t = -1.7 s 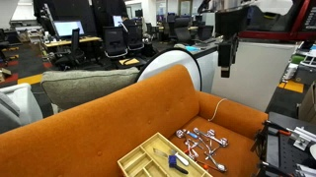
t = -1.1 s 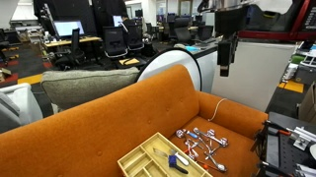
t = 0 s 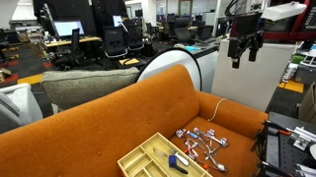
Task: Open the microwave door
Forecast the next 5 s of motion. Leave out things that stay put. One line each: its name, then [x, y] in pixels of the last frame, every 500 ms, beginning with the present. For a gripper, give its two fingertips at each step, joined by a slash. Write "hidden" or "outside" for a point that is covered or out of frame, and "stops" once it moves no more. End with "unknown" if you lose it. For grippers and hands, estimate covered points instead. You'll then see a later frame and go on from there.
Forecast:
robot gripper: [236, 68]/[252, 61] [235, 67]/[254, 61] [236, 65]/[258, 61] [244, 58]/[268, 56] [244, 53]/[269, 54] [243, 50]/[267, 52] [250, 43]/[272, 48] [256, 38]/[278, 45] [258, 36]/[279, 43] [268, 31]/[286, 36] [278, 32]/[288, 37]

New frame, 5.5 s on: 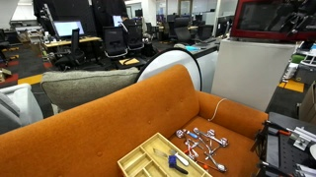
robot gripper: [283, 30]/[288, 36] [290, 28]/[294, 34] [297, 27]/[299, 33] [300, 25]/[301, 31] [301, 24]/[303, 30] [300, 23]/[302, 29] [298, 22]/[299, 28] [295, 22]/[297, 26] stops

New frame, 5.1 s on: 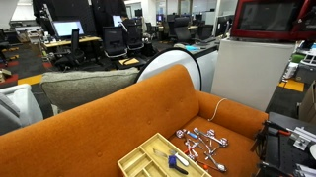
red microwave door: [267, 18] [266, 17] [263, 17] [260, 18] [259, 18] [257, 18] [256, 18] [254, 19] [255, 19] [260, 19] [265, 19]
robot gripper: [294, 21]/[296, 25] [292, 21]/[293, 25] [287, 21]/[288, 25] [282, 21]/[283, 25] [278, 22]/[280, 25] [274, 22]/[276, 25] [271, 23]/[272, 26] [268, 23]/[269, 26] [267, 24]/[268, 27] [277, 23]/[278, 27] [286, 23]/[288, 26]

